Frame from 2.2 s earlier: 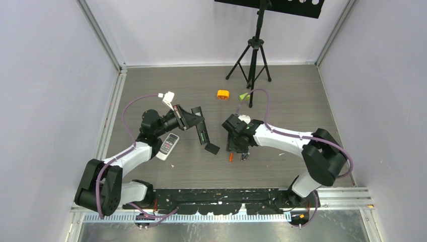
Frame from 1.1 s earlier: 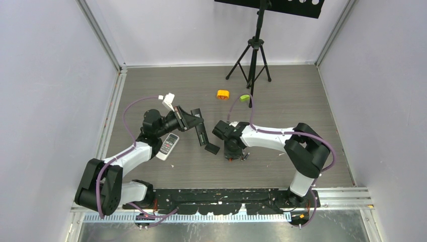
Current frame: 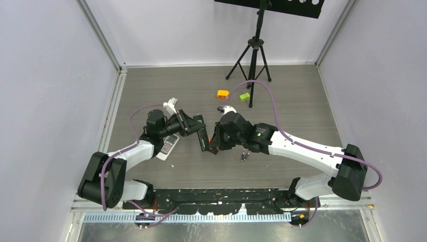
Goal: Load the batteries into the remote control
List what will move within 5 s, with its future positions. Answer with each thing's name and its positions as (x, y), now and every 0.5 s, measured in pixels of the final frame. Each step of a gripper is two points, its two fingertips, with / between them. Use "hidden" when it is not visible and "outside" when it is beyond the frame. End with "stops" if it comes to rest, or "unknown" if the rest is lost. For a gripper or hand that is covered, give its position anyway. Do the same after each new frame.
black remote control: (202, 133) (202, 133) (202, 133) (202, 133) (202, 122) (203, 111) (202, 108) (202, 109) (202, 110) (202, 112) (202, 116)
orange battery: (211, 140) (207, 140) (206, 141) hidden (209, 121) (209, 118) (208, 114) (208, 114) (208, 115) (207, 120) (207, 127)
robot's left gripper: (204, 126)/(205, 125) (204, 126)/(205, 125) (204, 126)/(205, 125) (204, 126)/(205, 125) (203, 117)/(204, 115) (204, 103)/(203, 101) (203, 101)/(203, 99) (203, 100)/(203, 98) (204, 103)/(203, 101) (203, 103)/(203, 101) (204, 107)/(204, 105)
robot's right gripper: (211, 145)/(212, 145) (208, 145)/(209, 145) (207, 146)/(210, 145) (204, 145)/(212, 144) (206, 131)/(219, 133) (209, 126)/(217, 133) (205, 120)/(209, 127) (205, 115)/(208, 123) (206, 115)/(207, 120) (204, 118)/(205, 120) (206, 120)/(211, 126)

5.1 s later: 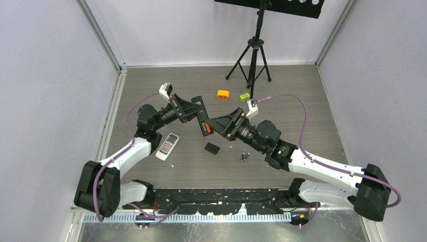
black remote control: (202, 116) (192, 121) (182, 129) (180, 130) (179, 130) (179, 130) (179, 129) (183, 124) (186, 119) stops
orange battery: (207, 128) (198, 132) (188, 138) (186, 140) (186, 140) (186, 139) (186, 139) (190, 134) (193, 129) hidden hidden
black battery cover: (212, 148) (212, 148) (212, 148) (212, 148) (212, 148) (211, 147) (211, 146) (207, 138) (201, 130) (195, 130) (194, 131)
robot's left gripper: (205, 107)/(204, 106) (194, 111)/(195, 110) (179, 122)/(180, 121) (178, 123)/(180, 122) (178, 123)/(179, 122) (178, 123)/(179, 122) (178, 123)/(179, 122) (182, 119)/(183, 118) (185, 111)/(186, 110) stops
robot's right gripper: (206, 121)/(212, 126) (208, 128)/(220, 126) (215, 147)/(227, 139) (214, 156)/(223, 146) (214, 155)/(221, 148) (212, 154)/(220, 145) (213, 152)/(218, 146) (215, 139)/(222, 134) (198, 138)/(206, 134) (195, 137)/(204, 133) (195, 138)/(203, 133)

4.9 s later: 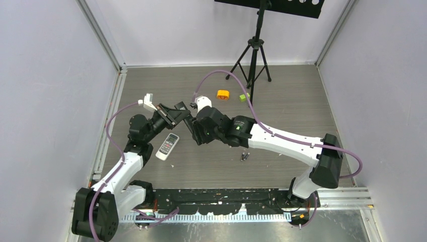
black remote control: (187, 120) (188, 121) (188, 122) (188, 122) (187, 123) (187, 125) (190, 129) (191, 129) (190, 127) (188, 121) (186, 119)
black battery cover: (194, 130) (194, 131) hidden hidden hidden hidden (197, 139) (197, 140) (197, 138) (195, 131) (194, 129)
robot's left gripper: (188, 111)/(189, 111) (189, 112)/(189, 111) (189, 113)/(190, 112) (189, 113)/(189, 112) (189, 115)/(189, 114) (188, 117)/(189, 116) (190, 121)/(191, 119) (191, 122)/(191, 121) (190, 119)/(190, 118) (189, 113)/(189, 111) (186, 109)/(186, 108)
robot's right gripper: (194, 137)/(203, 132) (195, 138)/(203, 133) (195, 137)/(203, 133) (193, 138)/(202, 134) (192, 139)/(202, 134) (192, 140)/(203, 135) (191, 139)/(202, 134) (188, 139)/(204, 132) (193, 130)/(211, 129) (195, 128)/(204, 133) (190, 123)/(193, 127)

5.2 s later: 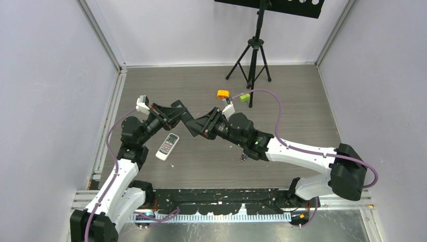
black remote control: (186, 118) (185, 115) (183, 111) (185, 113) (190, 119) (190, 122) (191, 124) (206, 120) (248, 115) (274, 126) (274, 126)
black battery cover: (193, 129) (192, 126) (190, 122) (192, 124) (195, 131) (194, 136) (193, 139) (207, 133) (248, 126) (277, 136) (276, 136)
robot's left gripper: (187, 110)/(186, 108) (186, 107)/(185, 105) (185, 102)/(184, 100) (186, 104)/(186, 103) (191, 110)/(191, 109) (194, 111)/(194, 111) (195, 114)/(195, 114) (190, 115)/(195, 115) (170, 127)/(185, 122) (162, 133)/(179, 126) (157, 133)/(175, 126)
robot's right gripper: (188, 122)/(190, 125) (187, 120)/(188, 121) (184, 114)/(185, 115) (185, 112)/(187, 115) (195, 117)/(201, 123) (194, 128)/(197, 129) (187, 134)/(188, 133) (194, 128)/(195, 128) (260, 121)/(262, 122) (280, 133)/(282, 133) (269, 133)/(277, 133)

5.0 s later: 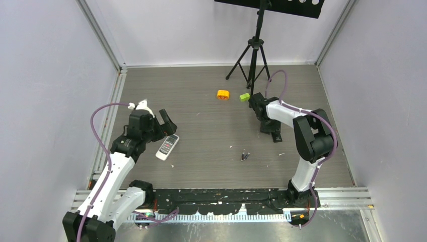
white remote control: (167, 146) (167, 146) (170, 147) (177, 146) (184, 145) (201, 126) (210, 115) (210, 114) (206, 118) (204, 126) (207, 124)
robot's left gripper: (158, 133)/(176, 126) (156, 138)/(173, 129) (163, 149)/(179, 139) (167, 147)/(181, 142) (179, 146)/(190, 142) (200, 122)/(207, 119) (210, 114)/(214, 110) (211, 112)/(214, 108) (198, 116)/(209, 111) (204, 121)/(206, 120) (201, 118)/(203, 116)
robot's right gripper: (270, 133)/(278, 133) (258, 127)/(267, 129) (251, 127)/(260, 130) (249, 127)/(257, 130) (230, 131)/(238, 132) (210, 124)/(217, 127) (208, 119)/(212, 122) (204, 120)/(206, 121) (204, 131)/(213, 126) (204, 138)/(214, 131) (210, 136)/(224, 130)

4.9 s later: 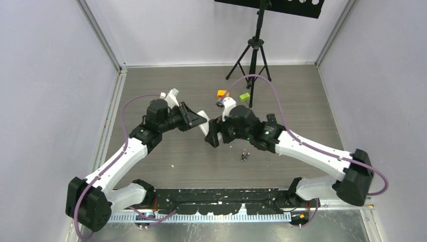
white remote control: (207, 126) (205, 119) (203, 114) (201, 110) (200, 111) (196, 107) (196, 110) (194, 112) (193, 115) (193, 120) (197, 124)
white battery cover: hidden hidden hidden (210, 118) (209, 119) (206, 114) (205, 118) (205, 120) (207, 120) (217, 123) (230, 132)
robot's left gripper: (204, 120)/(205, 119) (200, 110)/(200, 108) (197, 106)/(197, 105) (196, 103)/(196, 102) (196, 106)/(195, 104) (189, 101)/(189, 99) (189, 104)/(189, 103) (189, 106)/(189, 105) (187, 108)/(189, 107) (188, 117)/(190, 116) (196, 117)/(196, 117)
robot's right gripper: (206, 139)/(221, 131) (213, 120)/(222, 124) (209, 113)/(211, 117) (207, 113)/(208, 114) (208, 117)/(209, 117) (207, 112)/(208, 115) (208, 117)/(209, 119) (207, 119)/(209, 123) (207, 120)/(207, 122) (225, 117)/(226, 118) (236, 134)/(237, 135)

